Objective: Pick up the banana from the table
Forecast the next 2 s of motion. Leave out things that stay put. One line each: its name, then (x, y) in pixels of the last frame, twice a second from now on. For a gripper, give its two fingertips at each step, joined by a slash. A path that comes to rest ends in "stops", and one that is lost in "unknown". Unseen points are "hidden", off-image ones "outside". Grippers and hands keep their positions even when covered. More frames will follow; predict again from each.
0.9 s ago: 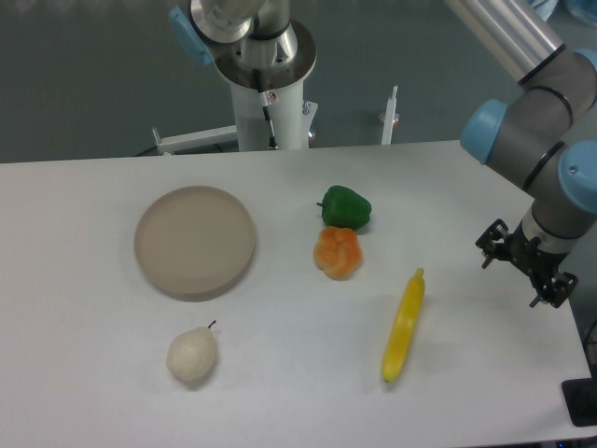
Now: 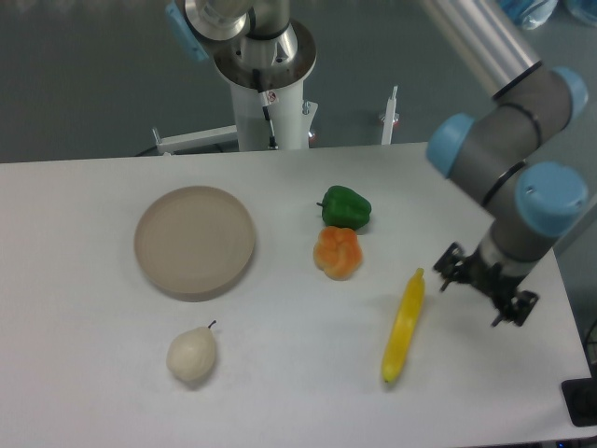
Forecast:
gripper: (493, 321)/(445, 289) (442, 350)/(391, 330) (424, 356)/(374, 340) (406, 355)/(386, 348) (422, 349)/(421, 349)

